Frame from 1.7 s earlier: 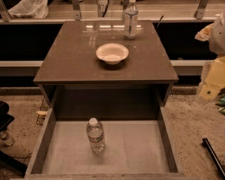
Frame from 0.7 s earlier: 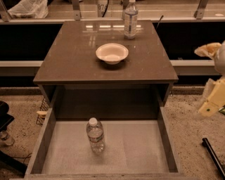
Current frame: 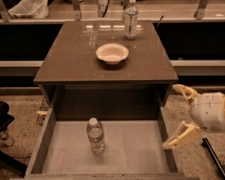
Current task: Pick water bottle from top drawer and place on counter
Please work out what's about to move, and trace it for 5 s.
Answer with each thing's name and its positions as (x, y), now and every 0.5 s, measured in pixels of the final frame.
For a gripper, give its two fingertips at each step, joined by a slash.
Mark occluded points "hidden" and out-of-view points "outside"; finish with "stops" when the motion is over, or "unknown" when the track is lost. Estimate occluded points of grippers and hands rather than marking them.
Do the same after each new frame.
clear water bottle with white cap: (96, 136) (96, 136) (96, 136) (96, 136) (96, 136) (96, 136) (92, 135) (88, 133) (87, 132) (85, 124) (79, 104)
robot gripper with yellow fingers: (173, 86)/(163, 146) (160, 89)/(149, 150) (156, 89)/(144, 152) (130, 100)/(118, 156) (112, 108)/(101, 155) (97, 115)/(88, 151) (90, 119)/(82, 145) (88, 122)/(81, 140) (87, 121)/(80, 139) (85, 114)/(76, 131) (81, 95)/(69, 110)

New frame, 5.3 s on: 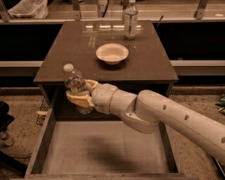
clear water bottle with white cap: (77, 89) (76, 71) (73, 63) (68, 50) (62, 36) (58, 28) (56, 27) (55, 27) (54, 27) (53, 28) (53, 30)
robot gripper with yellow fingers: (81, 81)/(66, 94) (81, 64)/(64, 75) (79, 56)/(62, 66) (74, 44)/(56, 52) (68, 32)/(50, 38) (63, 24)/(46, 28) (62, 24)/(46, 27) (60, 23)/(45, 27) (59, 23)/(44, 27) (58, 23)/(43, 28) (58, 26)/(44, 30)

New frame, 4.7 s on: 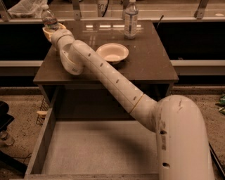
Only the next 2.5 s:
robot gripper with yellow fingers: (57, 24)/(43, 28) (59, 27)/(44, 31) (60, 28)/(45, 32) (60, 28)/(45, 32) (61, 29)/(45, 33) (62, 30)/(46, 33)

